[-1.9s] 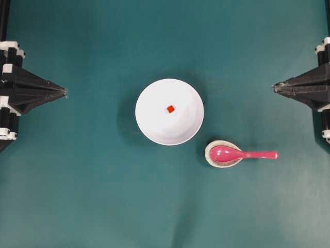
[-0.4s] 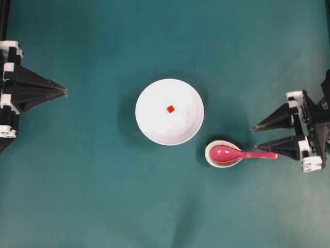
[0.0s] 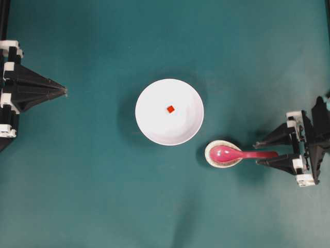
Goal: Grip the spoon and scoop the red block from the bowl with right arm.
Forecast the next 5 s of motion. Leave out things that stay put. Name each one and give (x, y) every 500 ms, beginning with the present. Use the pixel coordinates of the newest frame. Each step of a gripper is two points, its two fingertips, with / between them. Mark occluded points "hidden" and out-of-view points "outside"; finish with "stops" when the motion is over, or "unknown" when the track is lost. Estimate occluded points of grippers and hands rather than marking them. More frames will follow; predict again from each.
pink spoon: (242, 154) (242, 154) (242, 154) (242, 154) (242, 154) (231, 148) (212, 123) (193, 118) (196, 110) (177, 107) (170, 110)
small red block: (171, 109) (171, 109) (171, 109) (171, 109) (171, 109) (171, 109) (171, 109) (171, 109) (171, 109) (154, 110) (164, 115)
robot's left gripper: (57, 89)/(57, 94) (59, 89)/(59, 94) (60, 90)/(59, 95) (60, 90)/(60, 95) (60, 90)/(60, 95) (60, 87)/(60, 92) (62, 88)/(62, 93) stops
robot's right gripper: (263, 169)/(259, 140) (261, 172)/(258, 143) (263, 169)/(259, 140) (263, 167)/(260, 142) (262, 164)/(260, 144) (253, 160)/(252, 140) (236, 130)/(235, 110) (209, 119)/(210, 102) (204, 113)/(206, 96) (187, 111)/(189, 93) (177, 117)/(179, 99)

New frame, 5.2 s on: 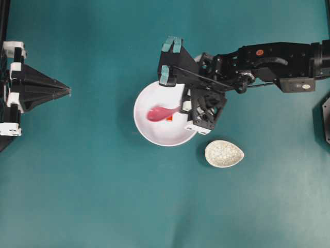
pink spoon: (167, 112) (177, 115) (187, 117) (177, 114) (175, 112) (181, 111) (176, 106) (172, 103) (178, 106) (183, 103) (183, 99)
small red block: (169, 117) (169, 117) (168, 116) (160, 108) (160, 104) (164, 105) (159, 101) (156, 101) (159, 104) (162, 101) (162, 97)
robot's right gripper: (181, 119)/(184, 101) (202, 122)/(205, 104) (199, 124)/(202, 106) (184, 119)/(187, 101) (188, 118)/(192, 101) (194, 118)/(199, 101) (189, 109)/(194, 93) (184, 107)/(190, 91) (195, 119)/(198, 101) (202, 110)/(203, 89) (205, 106)/(207, 85)

